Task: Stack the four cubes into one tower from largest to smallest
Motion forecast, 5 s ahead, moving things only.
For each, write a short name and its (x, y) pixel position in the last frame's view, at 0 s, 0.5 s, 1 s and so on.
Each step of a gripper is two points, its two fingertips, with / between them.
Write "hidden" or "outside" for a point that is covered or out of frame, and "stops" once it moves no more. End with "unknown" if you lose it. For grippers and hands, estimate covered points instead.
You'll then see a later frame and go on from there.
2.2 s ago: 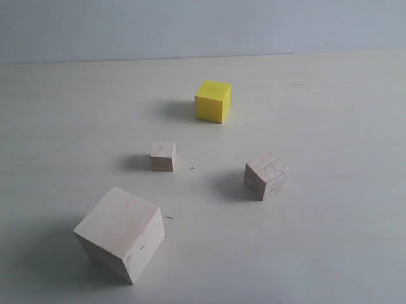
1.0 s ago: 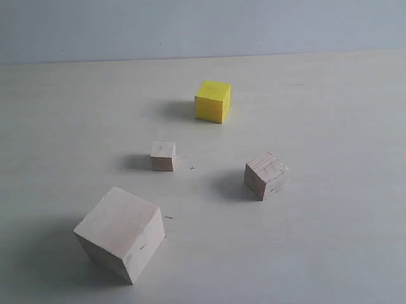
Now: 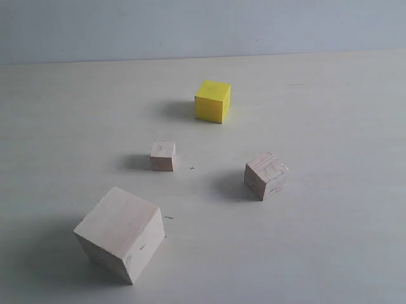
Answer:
large wooden cube: (120, 234) (120, 234) (120, 234) (120, 234) (120, 234) (120, 234) (137, 215) (154, 195) (161, 185) stops
robot's left gripper: outside (23, 116)/(24, 116) (47, 137)/(47, 137) (52, 239)/(52, 239) (67, 271)/(67, 271) (98, 275)/(98, 275) (127, 234)/(128, 234) (158, 220)/(159, 220) (180, 235)/(180, 235) (114, 209)/(114, 209) (125, 164)/(126, 164)
robot's right gripper: outside (328, 122)/(328, 122) (310, 130)/(311, 130) (308, 131)/(308, 131) (307, 131)/(308, 131) (307, 131)/(307, 131) (304, 131)/(304, 131) (303, 126)/(304, 126) (303, 133)/(303, 133) (304, 137)/(304, 137) (302, 138)/(302, 138)

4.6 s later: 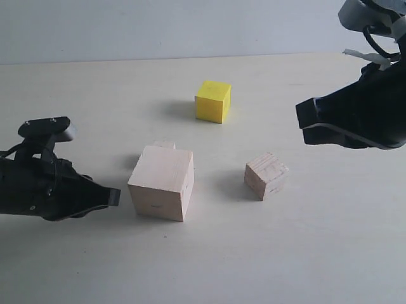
large wooden cube: (161, 183) (161, 183) (163, 184) (177, 183) (190, 183) (199, 183) (200, 183) (203, 177) (206, 170) (207, 167) (211, 163)
robot's left gripper: (109, 204)/(110, 204) (128, 170)/(128, 170) (139, 188)/(139, 188) (155, 168)/(155, 168) (164, 175)/(164, 175) (177, 171)/(178, 171) (172, 206)/(172, 206) (203, 206)/(203, 206) (213, 201)/(213, 201) (218, 189)/(218, 189) (180, 160)/(180, 160)
robot's right gripper: (304, 137)/(304, 137) (303, 141)/(303, 141) (307, 137)/(308, 137) (308, 138)/(308, 138) (308, 138)/(308, 138) (308, 138)/(308, 138) (309, 144)/(309, 144) (309, 145)/(309, 145) (309, 147)/(310, 147) (309, 143)/(309, 143) (260, 137)/(260, 137)

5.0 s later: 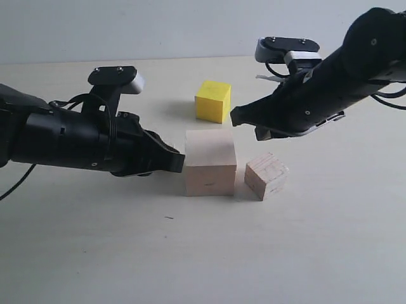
robot's left gripper: (180, 160)/(180, 160) (174, 160)/(175, 160) (174, 159)/(174, 159) (174, 159)/(174, 159) (173, 153)/(174, 153) (137, 121)/(137, 121) (120, 160)/(120, 160) (126, 178)/(126, 178) (115, 192)/(115, 192) (113, 193)/(113, 193) (110, 190)/(111, 191)
robot's right gripper: (260, 137)/(260, 137) (238, 145)/(238, 145) (235, 146)/(235, 146) (234, 146)/(235, 146) (238, 101)/(238, 101) (238, 42)/(238, 42) (211, 68)/(242, 48) (204, 83)/(235, 63) (210, 92)/(234, 70) (206, 102)/(224, 81) (205, 88)/(224, 66)

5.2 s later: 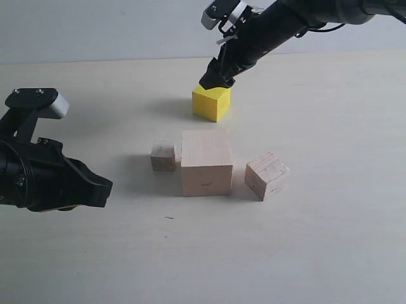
yellow cube: (211, 101) (211, 101) (214, 90) (220, 63) (219, 66) (214, 88) (209, 111) (206, 116) (203, 121) (205, 122) (205, 128)
robot's left gripper: (110, 190)/(111, 191) (110, 190)/(111, 191) (110, 191)/(111, 191) (109, 181)/(109, 181) (110, 174)/(110, 174) (110, 174)/(110, 174) (117, 181)/(117, 181) (119, 189)/(119, 189) stops
robot's right gripper: (205, 85)/(225, 63) (206, 105)/(225, 85) (214, 81)/(231, 63) (206, 38)/(235, 30) (187, 74)/(231, 73) (167, 110)/(213, 112) (182, 103)/(228, 101) (180, 109)/(227, 106) (176, 124)/(222, 121) (180, 116)/(225, 115) (180, 127)/(224, 126)

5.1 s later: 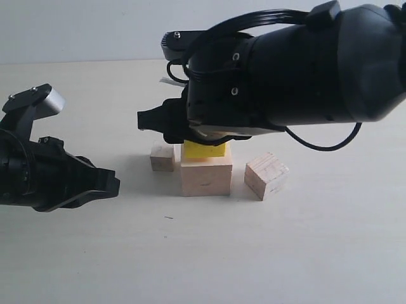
robot's right gripper: (180, 128)/(224, 127) (182, 133)/(224, 132) (182, 129)/(225, 128) (181, 128)/(224, 126) (180, 132)/(222, 130) (181, 132)/(224, 130) (182, 132)/(224, 130) (182, 133)/(224, 130) (178, 133)/(228, 130) (176, 104)/(230, 106) (207, 104)/(242, 102)

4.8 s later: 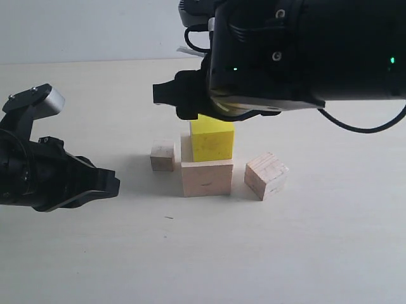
robot's left gripper: (119, 188)/(119, 188) (119, 188)/(119, 188) (119, 188)/(119, 188) (118, 187)/(118, 187) (118, 186)/(118, 186) (116, 181)/(116, 181) (114, 178)/(115, 178) stops
robot's right gripper: (193, 103)/(246, 102) (246, 108)/(247, 107) (289, 75)/(289, 75) (278, 116)/(278, 116) (253, 126)/(253, 126) (237, 132)/(237, 132) (233, 134)/(233, 134) (234, 128)/(234, 128) (237, 121)/(237, 121) (239, 131)/(239, 131) (231, 127)/(232, 127)

